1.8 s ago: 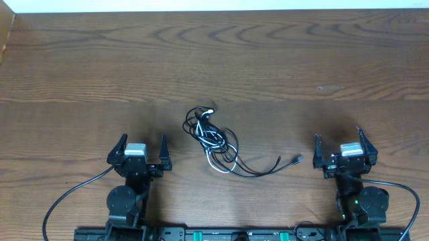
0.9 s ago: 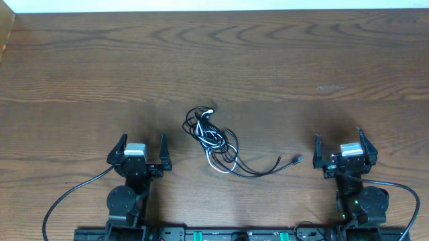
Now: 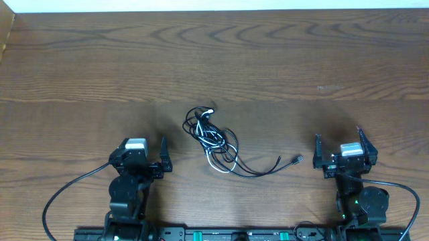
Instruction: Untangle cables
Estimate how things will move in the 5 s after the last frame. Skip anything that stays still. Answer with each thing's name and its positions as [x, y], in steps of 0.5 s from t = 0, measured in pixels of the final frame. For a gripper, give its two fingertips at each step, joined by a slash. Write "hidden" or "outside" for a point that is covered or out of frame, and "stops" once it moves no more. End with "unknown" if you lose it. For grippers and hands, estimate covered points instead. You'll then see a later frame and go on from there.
robot's left gripper: [129, 138]/[164, 139] [131, 135]/[165, 135] [132, 135]/[166, 135] [140, 129]/[174, 132] [145, 118]/[180, 123] [146, 119]/[180, 123] [152, 120]/[184, 124] [176, 121]/[207, 129] [169, 131]/[202, 129] [176, 134]/[207, 131] [179, 135]/[210, 131]

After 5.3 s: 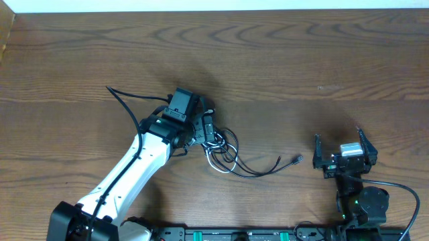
white cable: [214, 143] [214, 143] [214, 143] [216, 144] [214, 129] [212, 114] [218, 114] [230, 101] [243, 84] [241, 79] [237, 79]
black cable: [223, 143] [223, 143] [223, 143] [224, 143] [221, 132] [217, 121] [217, 122] [234, 105] [247, 90] [246, 83] [240, 84]
robot's left gripper: [179, 134]/[210, 130] [185, 139]/[213, 125] [179, 141]/[206, 125] [190, 133]/[200, 127] [196, 125]/[197, 125] [193, 98]/[194, 98] [208, 102]/[210, 103] [222, 89]/[223, 90] [228, 71]/[229, 72] [224, 68]/[224, 67] [214, 72]/[214, 71]
robot's right gripper: [317, 136]/[357, 130] [317, 136]/[357, 130] [317, 136]/[357, 130] [317, 136]/[357, 130] [317, 136]/[357, 130] [317, 136]/[357, 130] [317, 136]/[357, 130] [317, 136]/[357, 130] [305, 139]/[340, 130] [299, 129]/[333, 113] [293, 112]/[308, 102]

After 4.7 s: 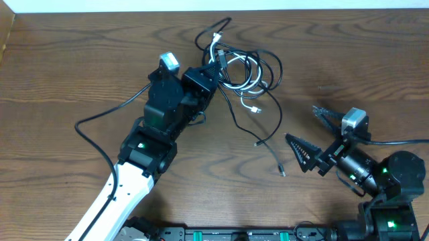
white cable: [239, 74] [237, 83] [235, 84] [238, 86] [245, 89] [247, 93] [236, 96] [231, 96] [233, 97] [239, 102] [240, 104]
black cable: [243, 79] [238, 87] [237, 87] [241, 88] [246, 91] [249, 94] [241, 100] [236, 99] [238, 100] [244, 104] [243, 104]
robot's left gripper: [217, 65]/[218, 64] [215, 81]/[215, 80] [215, 84]/[215, 83] [221, 85]/[220, 83] [229, 86]/[229, 84] [229, 85]/[229, 83] [217, 84]/[217, 83] [214, 83]/[214, 82] [216, 85]/[216, 83] [224, 89]/[224, 88] [227, 90]/[227, 89]
robot's right gripper: [287, 135]/[312, 110] [285, 106]/[294, 111] [264, 99]/[270, 103] [262, 98]/[267, 101] [264, 98]/[266, 99] [268, 102]/[268, 102] [286, 109]/[286, 109] [285, 103]/[297, 114] [277, 98]/[282, 106] [261, 99]/[265, 105] [260, 102]/[260, 102]

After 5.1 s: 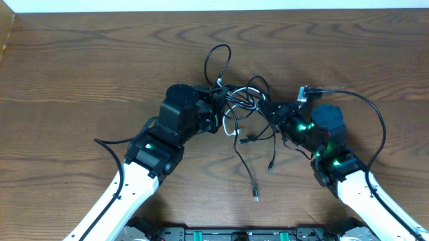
white cable: [240, 104] [244, 104] [245, 110] [245, 114] [241, 113] [228, 106] [223, 102] [228, 101] [229, 100] [227, 100] [233, 102]
black cable: [243, 104] [240, 103] [236, 104] [233, 105] [224, 102] [217, 98] [218, 97] [223, 95] [226, 96] [224, 96] [229, 98]
robot's left gripper: [227, 90]/[227, 89] [223, 88]/[223, 87] [216, 87]/[215, 86] [215, 87]/[215, 86] [202, 80]/[202, 79] [191, 76]/[190, 75] [197, 77]/[196, 76] [201, 76]/[201, 75] [203, 77]/[203, 75] [202, 76]/[202, 75] [210, 80]/[210, 78]
robot's right gripper: [260, 103]/[260, 103] [269, 100]/[269, 100] [279, 109]/[279, 109] [275, 125]/[275, 125] [280, 127]/[280, 127] [281, 125]/[281, 125] [275, 113]/[287, 109] [262, 100]/[270, 105] [243, 103]/[249, 111] [239, 104]/[245, 115] [241, 105]/[246, 115]

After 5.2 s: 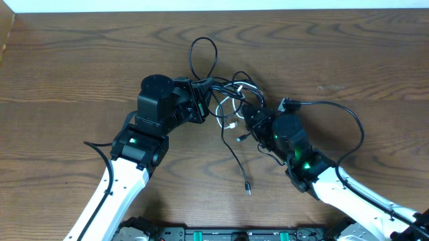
white cable: [236, 102] [235, 100] [225, 101] [220, 102] [231, 104] [237, 106] [244, 103] [254, 90] [251, 94] [237, 99] [234, 108]
black cable: [232, 100] [219, 94] [215, 94] [215, 97] [228, 107] [237, 110] [242, 107] [249, 96] [249, 94] [233, 99] [227, 106]
robot's left gripper: [213, 81]/[213, 80] [198, 75]/[198, 73] [199, 76]/[200, 75] [218, 85]/[219, 85] [232, 96]/[233, 97] [239, 107]/[240, 109] [225, 98]/[240, 113] [213, 94]/[234, 108] [213, 94]/[234, 108] [209, 95]/[231, 108] [194, 94]/[219, 103]
robot's right gripper: [245, 108]/[246, 110] [258, 107]/[258, 107] [262, 102]/[270, 107] [249, 101]/[265, 102] [245, 105]/[262, 103] [253, 103]/[253, 103] [262, 104]/[262, 104] [267, 103]/[267, 103] [260, 96]/[260, 96] [248, 103]/[248, 103] [245, 110]/[245, 110]

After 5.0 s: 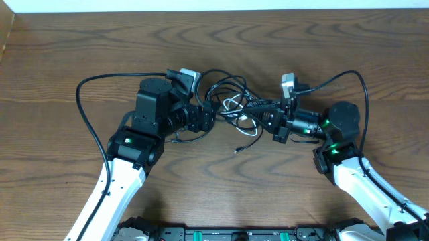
white cable: [234, 108] [230, 109] [235, 112] [236, 118] [218, 119] [210, 121] [214, 124] [217, 127] [234, 136] stops
black cable: [227, 106] [229, 110] [246, 112] [253, 115] [239, 111] [233, 114] [235, 123] [238, 132] [250, 140] stops
robot's left gripper: [194, 94]/[219, 103] [206, 98]/[207, 99] [209, 100]/[210, 101] [195, 102]/[196, 101] [176, 96]/[177, 95] [219, 99]/[220, 100] [237, 108]/[238, 109] [246, 113]/[247, 115] [261, 127]/[261, 128] [270, 133]/[270, 134] [276, 123]/[276, 124]
robot's right gripper: [245, 110]/[245, 110] [245, 113]/[245, 113] [277, 120]/[277, 120] [290, 131]/[290, 131] [295, 116]/[308, 135] [276, 105]/[290, 108] [254, 115]/[265, 104] [245, 123]/[255, 104] [246, 114]/[257, 97] [246, 109]/[257, 95] [244, 110]/[256, 96]

